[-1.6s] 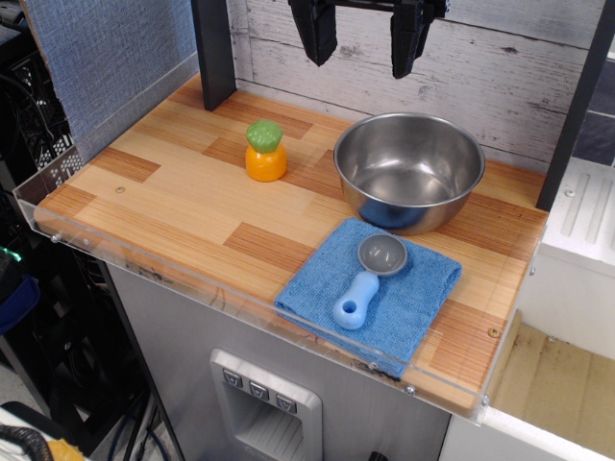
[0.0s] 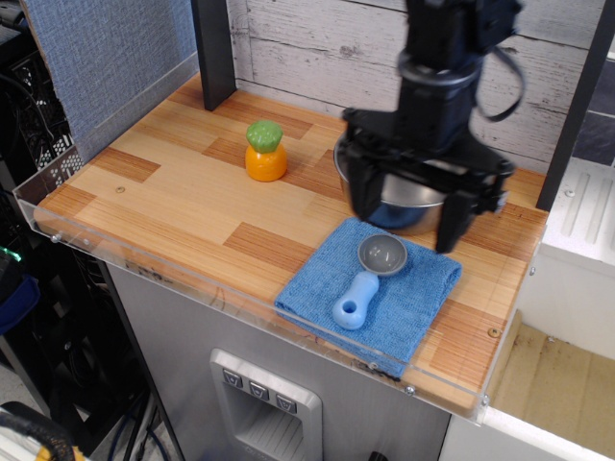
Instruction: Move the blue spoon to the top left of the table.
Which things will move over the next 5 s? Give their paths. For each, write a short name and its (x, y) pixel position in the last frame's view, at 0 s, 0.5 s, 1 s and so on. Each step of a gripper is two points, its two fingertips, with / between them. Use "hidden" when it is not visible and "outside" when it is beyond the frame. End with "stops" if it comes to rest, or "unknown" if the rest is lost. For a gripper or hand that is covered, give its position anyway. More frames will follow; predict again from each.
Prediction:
blue-handled grey spoon: (369, 279) (369, 279) (369, 279) (369, 279) (374, 277) (381, 273) (365, 207) (295, 147) (255, 111) (241, 111) (227, 110)
black robot gripper: (363, 217)/(443, 253) (345, 259)/(415, 296) (340, 277)/(402, 311) (339, 289)/(393, 318) (347, 290)/(390, 312) (357, 287)/(389, 303) (340, 222)/(369, 234) (269, 160)/(295, 169) (230, 122)/(254, 130) (218, 120)/(241, 128) (205, 118)/(227, 126)

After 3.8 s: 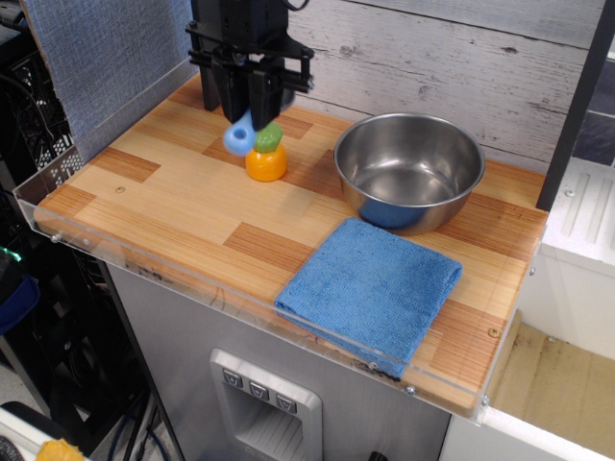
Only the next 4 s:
blue-handled grey spoon: (260, 111) (247, 111) (233, 110) (219, 110) (223, 122) (230, 136) stops
orange toy carrot with green top: (266, 152) (266, 152) (266, 152) (266, 152) (266, 152) (266, 156) (264, 169) stops
black robot gripper: (235, 123)/(259, 131) (223, 121)/(246, 128) (210, 119)/(232, 126) (198, 117)/(219, 124) (203, 130)/(225, 138) (205, 143)/(235, 153) (183, 117)/(236, 135) (184, 72)/(247, 89) (222, 81)/(291, 87)

